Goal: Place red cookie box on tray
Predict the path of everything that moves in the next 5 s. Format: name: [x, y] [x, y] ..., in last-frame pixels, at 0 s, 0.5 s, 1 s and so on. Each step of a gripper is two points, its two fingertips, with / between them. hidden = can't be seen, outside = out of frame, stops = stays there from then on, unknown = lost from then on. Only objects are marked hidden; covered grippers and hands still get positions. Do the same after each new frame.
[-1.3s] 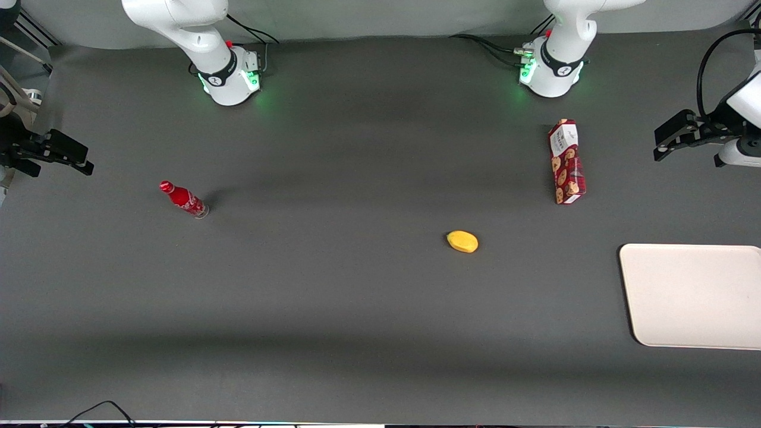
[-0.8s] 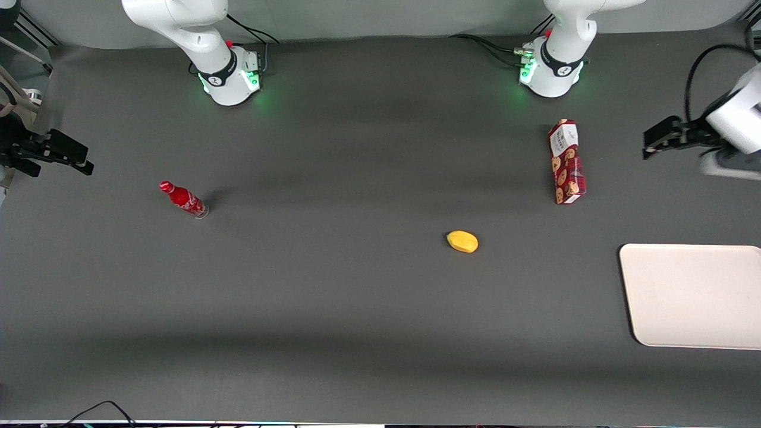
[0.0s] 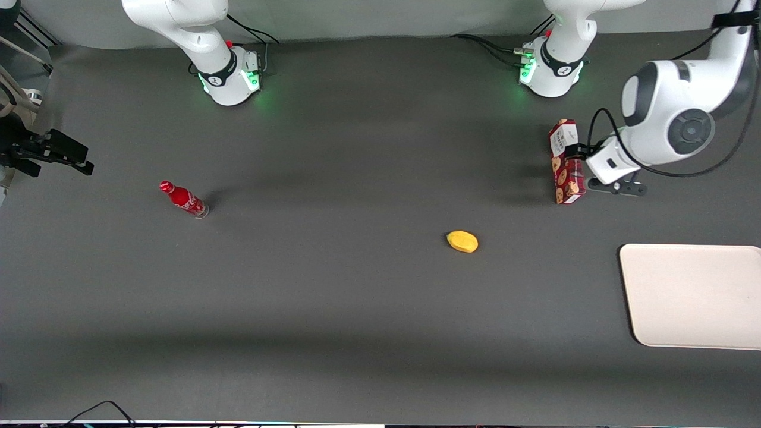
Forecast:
red cookie box: [567, 162] [567, 162] [567, 162] [566, 162] [576, 167] [649, 203] [742, 270] hidden hidden [760, 302] [760, 302]
gripper: [570, 155]/[603, 159] [554, 152]/[584, 157] [552, 156]/[576, 160] [562, 159]/[564, 159] [566, 160]/[568, 160] [641, 195]/[644, 195] [734, 263]/[738, 263] outside outside outside outside

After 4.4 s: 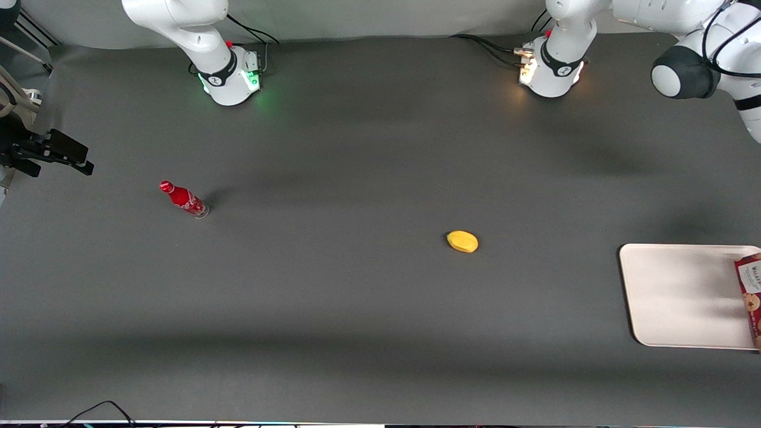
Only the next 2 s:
gripper: outside outside [737, 256]/outside [652, 193]/[696, 192] [615, 150]/[663, 151]

